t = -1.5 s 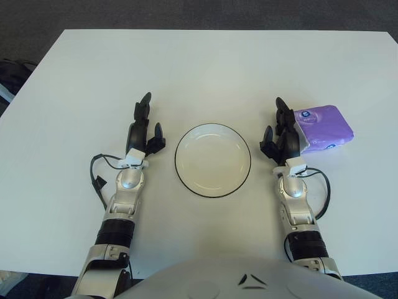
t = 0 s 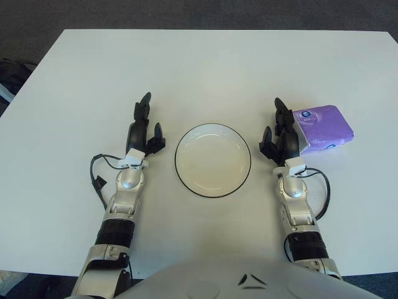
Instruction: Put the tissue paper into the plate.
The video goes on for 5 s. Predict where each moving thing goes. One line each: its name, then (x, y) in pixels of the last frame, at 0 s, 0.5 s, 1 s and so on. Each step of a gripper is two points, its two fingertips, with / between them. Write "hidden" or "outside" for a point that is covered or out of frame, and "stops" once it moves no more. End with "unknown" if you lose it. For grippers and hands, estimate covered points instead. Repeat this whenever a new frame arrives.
left gripper: (158, 124)/(149, 93) (158, 124)/(149, 93) (158, 124)/(149, 93) (159, 121)/(150, 92) (160, 118)/(151, 89) (161, 116)/(152, 88) (162, 116)/(153, 87) stops
right gripper: (268, 127)/(277, 99) (268, 128)/(277, 100) (268, 130)/(277, 101) (302, 102)/(318, 59) (318, 75)/(343, 24) (327, 57)/(354, 3) (334, 56)/(358, 0) (340, 61)/(361, 2) (337, 62)/(359, 2) (334, 74)/(350, 15) (325, 128)/(310, 77)

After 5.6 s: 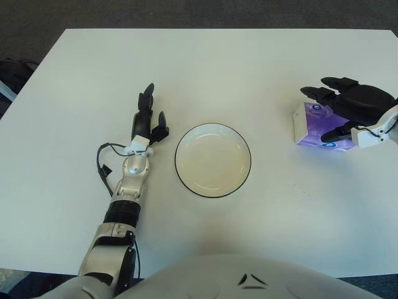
purple tissue pack: (326, 126) (326, 125) (326, 124) (326, 123) (326, 123) (325, 123) (324, 123) (322, 122) (318, 119) (315, 115) (315, 115)
right gripper: (322, 139)/(302, 90) (321, 137)/(304, 90) (321, 135)/(307, 90) (324, 135)/(312, 90) (324, 139)/(313, 94) (325, 141)/(313, 97) (323, 144)/(311, 98) (318, 141)/(307, 97) (311, 137)/(302, 93) (307, 133)/(298, 89) (306, 132)/(299, 90)

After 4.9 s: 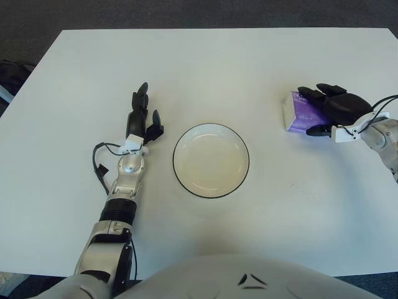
purple tissue pack: (315, 115) (315, 115) (316, 114) (318, 115) (318, 117) (315, 107) (305, 79) (284, 75) (259, 86) (234, 117) (229, 125)
right gripper: (307, 132)/(298, 89) (305, 132)/(299, 94) (306, 133)/(300, 98) (307, 133)/(302, 99) (306, 135)/(302, 101) (303, 126)/(301, 90) (292, 104)/(294, 59) (273, 102)/(271, 54) (253, 112)/(244, 65) (238, 140)/(219, 96) (237, 147)/(213, 105)

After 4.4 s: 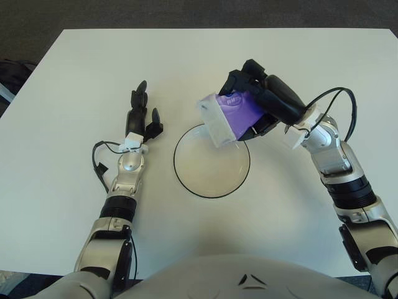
purple tissue pack: (235, 116) (230, 124) (225, 131) (220, 138) (220, 138) (220, 136) (217, 138) (210, 143) (204, 149) stops
left gripper: (155, 109)/(145, 82) (154, 108)/(145, 81) (154, 107)/(144, 80) (154, 107)/(144, 80) (154, 107)/(144, 80) (154, 107)/(144, 80) (153, 106)/(144, 77) (151, 103)/(141, 74) stops
right gripper: (238, 139)/(220, 95) (237, 146)/(214, 104) (236, 154)/(208, 112) (234, 161)/(203, 120) (233, 161)/(202, 120) (232, 158)/(201, 118) (231, 161)/(201, 119) (228, 161)/(194, 117) (226, 160)/(188, 114) (225, 157)/(187, 110) (225, 152)/(188, 104)

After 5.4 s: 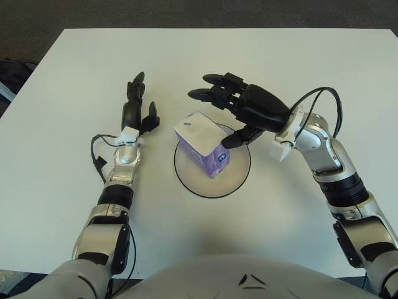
left gripper: (152, 103)/(143, 73) (154, 103)/(144, 74) (154, 104)/(145, 76) (155, 105)/(146, 77) (155, 106)/(146, 78) (155, 108)/(146, 79) (156, 110)/(146, 82) stops
right gripper: (223, 144)/(189, 94) (223, 133)/(195, 83) (228, 123)/(204, 76) (233, 114)/(214, 67) (241, 98)/(231, 48) (244, 97)/(244, 57) (248, 109)/(251, 75) (247, 116)/(251, 84) (251, 119)/(256, 88) (254, 121)/(260, 90) (262, 121)/(270, 93)

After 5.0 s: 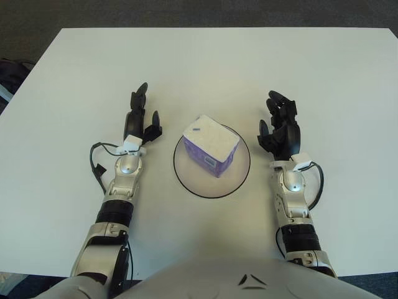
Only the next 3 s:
left gripper: (156, 112)/(146, 84) (156, 113)/(146, 84) (156, 114)/(146, 85) (157, 116)/(147, 86) (159, 123)/(150, 93) (162, 129)/(152, 97) (162, 130)/(153, 98)

